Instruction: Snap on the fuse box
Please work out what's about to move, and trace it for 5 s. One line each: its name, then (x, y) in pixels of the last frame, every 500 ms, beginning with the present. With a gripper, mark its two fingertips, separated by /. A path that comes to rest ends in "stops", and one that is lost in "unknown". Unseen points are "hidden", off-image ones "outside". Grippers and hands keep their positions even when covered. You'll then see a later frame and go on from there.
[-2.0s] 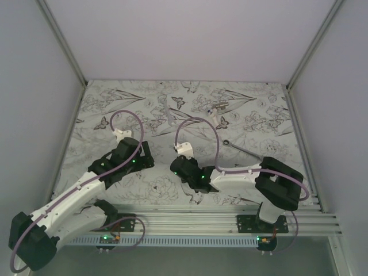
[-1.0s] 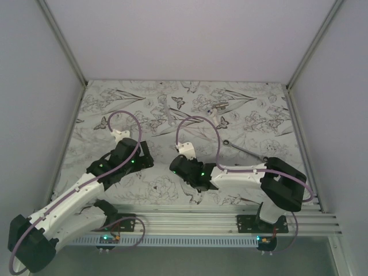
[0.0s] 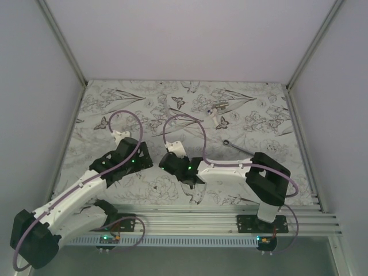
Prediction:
small orange fuse: hidden hidden hidden hidden (185, 171) (185, 171) (186, 170) (187, 169) (186, 162) (183, 152) (183, 144)
robot's left gripper: (131, 166)/(151, 160) (128, 166)/(148, 159) (129, 167)/(148, 159) (153, 172)/(166, 166) (172, 173)/(178, 171) (180, 170)/(183, 168) (183, 171)/(185, 170) (186, 169)/(186, 169) (184, 166)/(184, 166) (180, 150)/(181, 150) (180, 142)/(180, 142)
robot's right gripper: (181, 172)/(185, 170) (182, 171)/(185, 169) (183, 170)/(185, 169) (183, 165)/(190, 163) (194, 161)/(205, 159) (197, 162)/(208, 161) (197, 162)/(208, 161) (197, 162)/(208, 161) (197, 160)/(207, 158) (191, 155)/(196, 151) (190, 146)/(192, 141)

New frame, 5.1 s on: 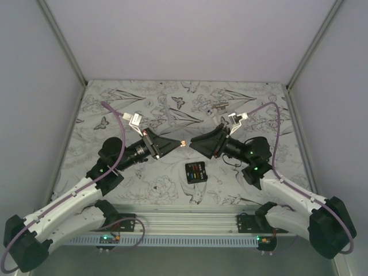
small orange fuse: (183, 143) (185, 144) (185, 144) (185, 144) (191, 148) hidden hidden hidden hidden hidden hidden
robot's left gripper: (180, 141)/(180, 141) (183, 143)/(183, 143) (182, 142)/(183, 142) (182, 142)/(183, 142) (166, 149)/(173, 149) (148, 161)/(165, 160) (136, 167)/(156, 164) (130, 168)/(149, 162) stops
robot's right gripper: (190, 144)/(191, 139) (188, 143)/(188, 140) (187, 143)/(187, 142) (187, 143)/(187, 143) (193, 145)/(193, 145) (191, 157)/(191, 157) (189, 165)/(189, 165) stops

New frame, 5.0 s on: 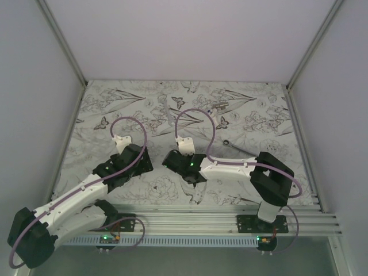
black fuse box: (196, 172) (196, 173) (196, 173) (195, 173) (194, 173) (193, 173) (189, 172) stops
robot's right gripper: (191, 167)/(191, 167) (190, 168)/(190, 168) (190, 169)/(190, 169) (187, 167)/(187, 167) (186, 168)/(186, 168) (187, 168)/(187, 168) (183, 168)/(183, 168) (179, 167)/(179, 167) (186, 169)/(186, 169) (185, 169)/(185, 169) (183, 168)/(183, 168)

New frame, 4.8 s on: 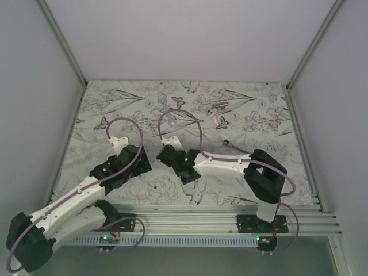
black fuse box: (189, 172) (187, 172) (182, 173) (180, 173) (180, 172) (183, 172) (184, 171) (188, 170) (195, 171) (199, 172) (200, 171)
robot's left gripper: (128, 169)/(148, 163) (133, 170)/(151, 163) (159, 175)/(168, 168) (168, 174)/(169, 172) (169, 172)/(170, 172) (163, 173)/(166, 170) (155, 176)/(162, 172) stops
robot's right gripper: (183, 169)/(183, 169) (183, 169)/(183, 169) (175, 171)/(175, 171) (173, 171)/(173, 171) (172, 171)/(172, 171) (177, 170)/(177, 170) (179, 168)/(179, 168) (182, 168)/(183, 167) (187, 172)/(191, 170) (190, 172)/(195, 169) (192, 169)/(195, 168)

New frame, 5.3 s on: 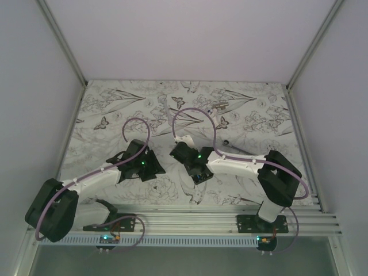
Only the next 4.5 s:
robot's left gripper: (156, 176)/(164, 171) (156, 176)/(165, 172) (156, 177)/(165, 172) (156, 177)/(165, 172) (153, 176)/(167, 169) (143, 167)/(160, 160) (125, 154)/(143, 143) (109, 152)/(125, 138) (91, 155)/(105, 140) (88, 152)/(101, 138)
robot's right gripper: (194, 169)/(195, 168) (194, 169)/(194, 169) (195, 171)/(195, 171) (194, 167)/(194, 167) (190, 168)/(191, 167) (193, 152)/(207, 149) (227, 136)/(247, 139) (247, 139)/(266, 146) (244, 138)/(263, 145) (241, 141)/(259, 146)

